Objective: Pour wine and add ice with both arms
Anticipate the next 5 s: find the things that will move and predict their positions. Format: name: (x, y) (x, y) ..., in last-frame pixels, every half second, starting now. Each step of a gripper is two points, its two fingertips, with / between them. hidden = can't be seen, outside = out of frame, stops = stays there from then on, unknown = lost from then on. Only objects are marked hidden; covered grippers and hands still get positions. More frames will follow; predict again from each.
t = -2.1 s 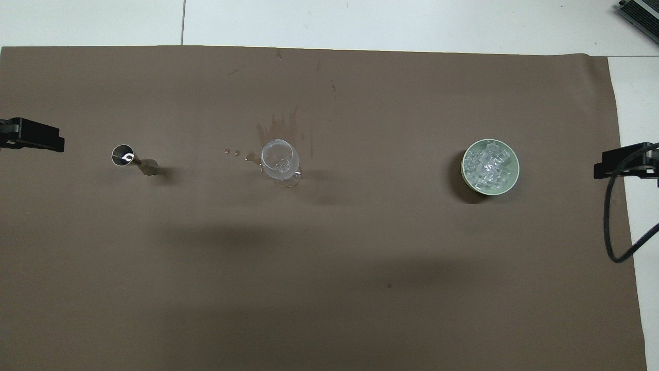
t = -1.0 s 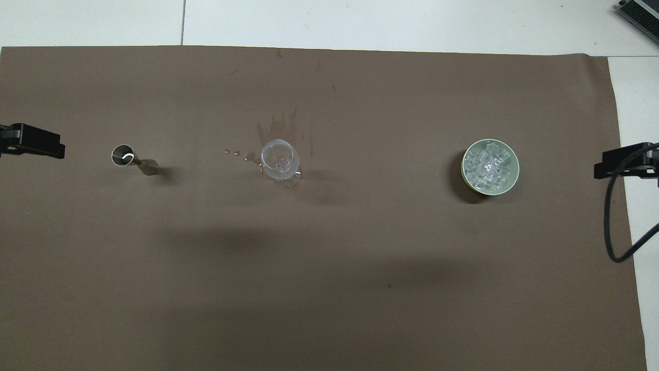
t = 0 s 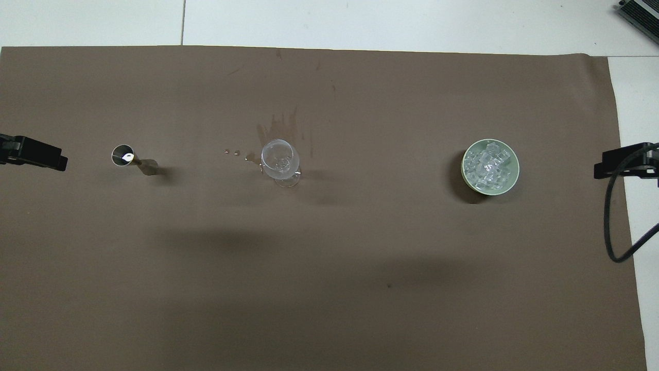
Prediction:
robot's left gripper: (65, 162)/(10, 156) (17, 184)/outside (41, 185)/(33, 157) (58, 188)/(61, 153) (79, 191)/(83, 156) (104, 187)/(107, 154) (123, 177)/(124, 152) (129, 174)/(129, 150) (138, 173)/(138, 150) stops

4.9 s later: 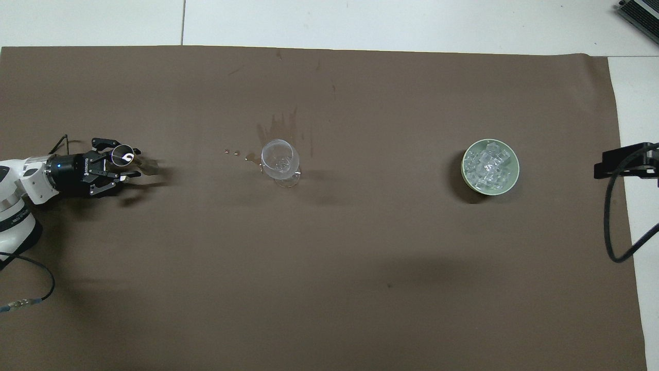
metal jigger: (133, 160) (133, 160) (133, 161) (130, 154) (147, 140) (199, 142) (217, 145) (231, 150) (239, 151) (244, 146) (241, 141)
robot's left gripper: (141, 171)/(141, 151) (143, 170)/(143, 153) (144, 165)/(144, 157) (141, 158)/(141, 149) (162, 147)/(162, 137) (210, 150)/(211, 140) (225, 151)/(226, 140) (240, 161)/(240, 150) (244, 158)/(243, 148) (249, 155)/(248, 145) (247, 149)/(246, 139)

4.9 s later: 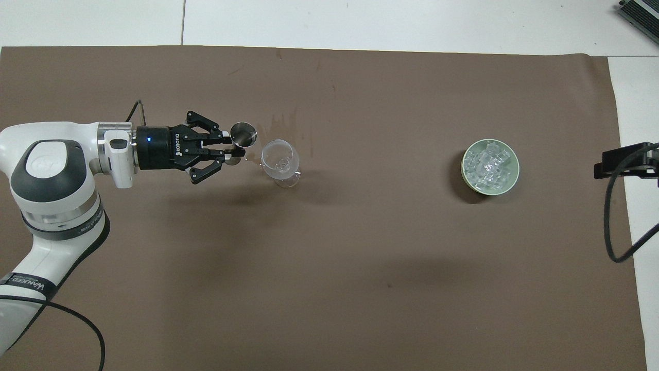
metal jigger: (241, 140) (242, 142) (240, 143) (244, 144) (245, 147) (248, 149) (253, 149) stops
robot's left gripper: (245, 149)/(244, 139) (245, 153)/(244, 143) (242, 153)/(241, 143) (243, 153)/(242, 143) (245, 157)/(244, 147) (243, 158)/(242, 148) (251, 159)/(249, 149) stops

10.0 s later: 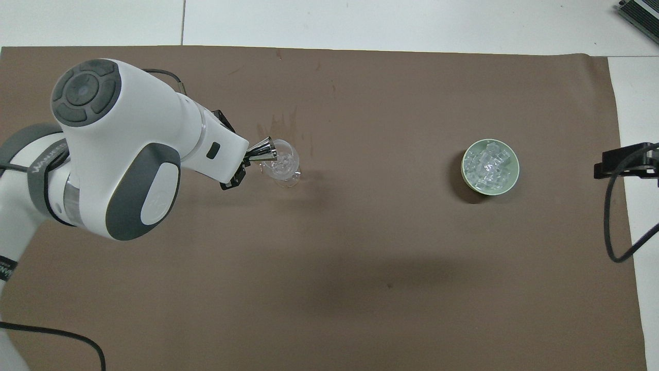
metal jigger: (256, 153) (256, 153) (254, 151) (254, 150) (232, 140) (180, 135) (127, 155) (99, 175) (100, 184) (97, 185) (94, 183)
robot's left gripper: (247, 162)/(245, 152) (247, 162)/(245, 152) (245, 162)/(242, 152) (244, 161)/(241, 151) (224, 151)/(221, 142) (180, 147)/(179, 138) (134, 163)/(134, 153) (111, 181)/(112, 172) (117, 188)/(117, 180) (112, 189)/(111, 180) (107, 185)/(106, 176)
robot's right gripper: outside/(599, 172) outside/(599, 172) outside/(599, 172) outside/(599, 172) outside/(599, 172) outside/(599, 172) outside/(599, 172) outside/(599, 172) (657, 176)/(597, 168) (620, 169)/(566, 164) (573, 159)/(526, 159)

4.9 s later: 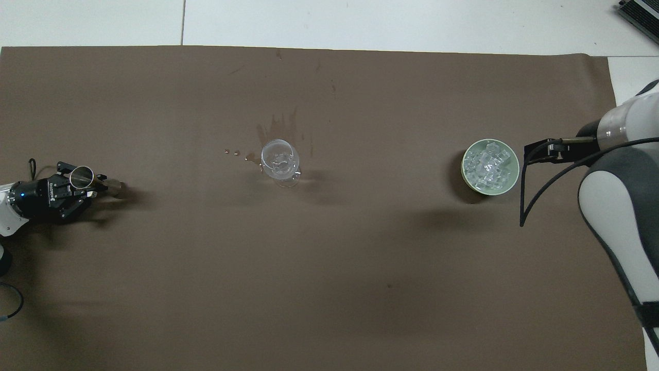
robot's left gripper: (107, 185)/(106, 176) (109, 187)/(108, 179) (109, 188)/(109, 180) (110, 193)/(109, 178) (102, 195)/(100, 175) (66, 205)/(65, 179) (21, 209)/(26, 182) (39, 184)/(35, 160) (72, 162)/(45, 147) (59, 154)/(16, 155) (46, 155)/outside
robot's right gripper: (576, 160)/(529, 159) (556, 148)/(516, 164) (526, 155)/(492, 173) (511, 167)/(484, 181) (506, 166)/(484, 177) (506, 161)/(485, 171) (504, 160)/(486, 168) (500, 161)/(489, 166) (500, 159)/(491, 163) (510, 145)/(500, 149) (526, 138)/(516, 140)

